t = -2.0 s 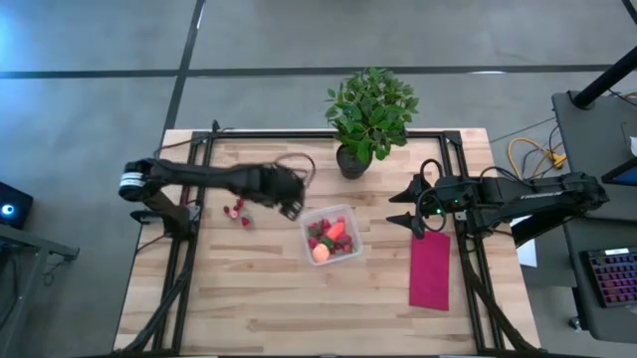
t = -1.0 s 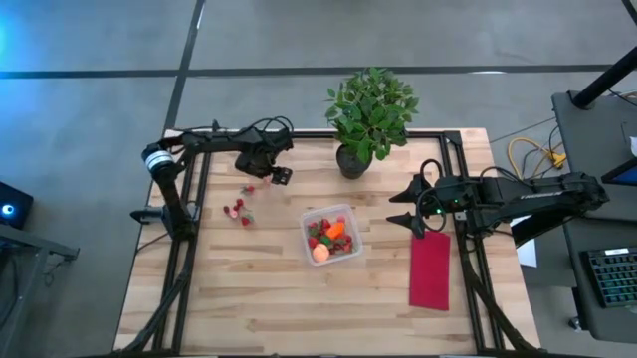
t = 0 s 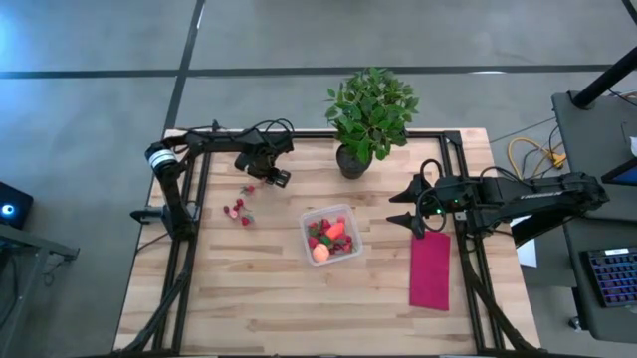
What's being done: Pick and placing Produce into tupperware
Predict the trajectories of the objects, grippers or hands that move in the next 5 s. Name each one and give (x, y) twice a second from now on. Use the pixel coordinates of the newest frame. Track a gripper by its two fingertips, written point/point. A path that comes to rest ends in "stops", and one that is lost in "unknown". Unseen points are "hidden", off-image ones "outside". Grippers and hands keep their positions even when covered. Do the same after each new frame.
small pink fruit: (261, 183) hidden hidden hidden (330, 247) stops
red strawberry with leaves: (248, 189) hidden hidden hidden (248, 189) (248, 189) (247, 190) (264, 193) (294, 199) (317, 212) (319, 226)
robot's left gripper: (264, 178)/(269, 181) (281, 188)/(284, 191) (321, 226)/(323, 231) (314, 217)/(320, 224) (248, 186)/(259, 193) (246, 182)/(253, 191) (245, 186)/(250, 196) (247, 187)/(251, 194) (264, 190)/(268, 197) (316, 211)/(317, 219) (311, 220)/(318, 230)

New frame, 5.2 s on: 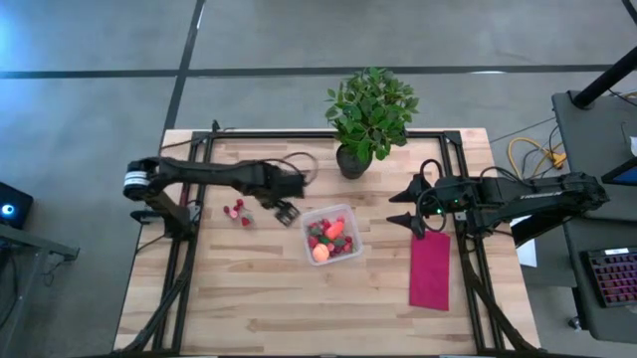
dark red berry: (240, 202) (240, 202) (240, 202) (240, 202) (241, 201) hidden (321, 211) (337, 234) (338, 242) stops
robot's left gripper: (276, 200)/(287, 210) (236, 197)/(250, 203) (238, 202)/(251, 207) (238, 201)/(248, 205) (243, 200)/(248, 202) (255, 196)/(259, 197) (319, 208)/(321, 210) (336, 228)/(340, 231) (286, 215)/(292, 225) (250, 213)/(254, 224) (240, 217)/(247, 225)

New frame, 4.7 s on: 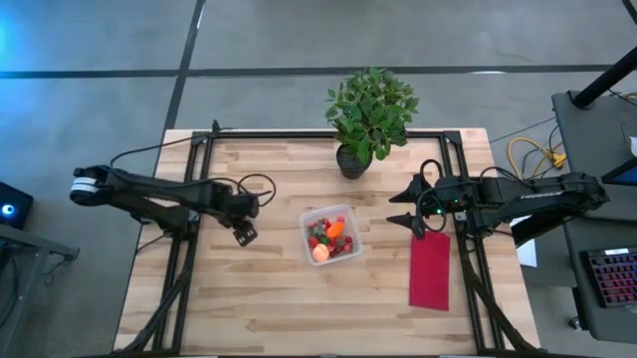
red strawberry with leaves: hidden hidden (252, 226) (256, 230) (256, 231) hidden (236, 243) (236, 243) (238, 243) (240, 244) hidden
robot's left gripper: (244, 220)/(250, 229) (242, 218)/(248, 227) (241, 220)/(248, 228) (257, 234)/(258, 245) (262, 227)/(261, 238) (256, 224)/(255, 236) (233, 229)/(245, 229) (228, 241)/(241, 239) (233, 244)/(245, 242) (237, 246)/(246, 245) (246, 236)/(251, 236)

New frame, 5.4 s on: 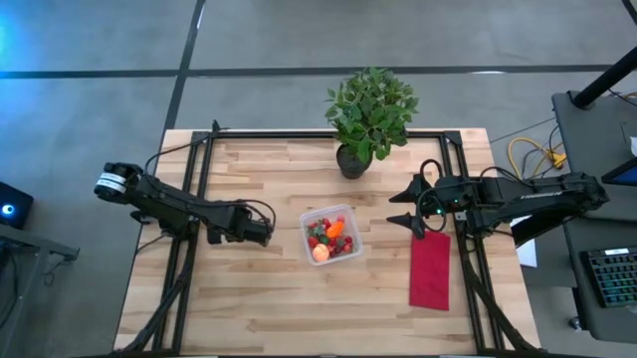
robot's left gripper: (246, 234)/(250, 234) (243, 233)/(255, 231) (243, 231)/(255, 228) (242, 231)/(254, 227) (246, 227)/(253, 225) (315, 216)/(320, 221) (330, 226)/(337, 233) (256, 201)/(269, 210) (239, 200)/(253, 204) (235, 204)/(249, 208) (239, 205)/(248, 207)

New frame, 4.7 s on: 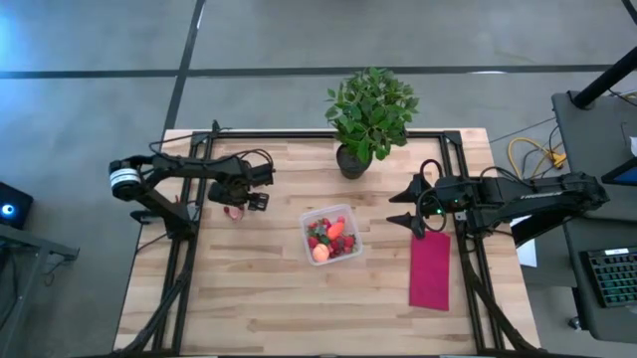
small red berry: (241, 208) (241, 208) (241, 208) hidden hidden hidden hidden (333, 242) stops
robot's left gripper: (236, 204)/(250, 207) (240, 205)/(247, 207) (241, 206)/(246, 207) (280, 195)/(285, 196) (330, 213)/(333, 214) (309, 216)/(317, 222) (236, 214)/(249, 216) (232, 216)/(244, 215) (232, 215)/(244, 214) (235, 214)/(243, 214) (238, 207)/(245, 206)

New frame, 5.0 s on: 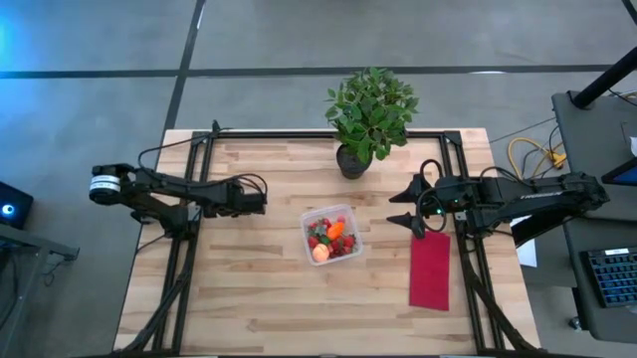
robot's left gripper: (238, 207)/(245, 206) (247, 200)/(255, 200) (238, 200)/(248, 202) (237, 200)/(248, 205) (239, 198)/(248, 204) (238, 198)/(247, 205) (238, 196)/(245, 203) (239, 200)/(244, 205) (238, 200)/(242, 206) (239, 202)/(241, 205) (282, 197)/(284, 200)

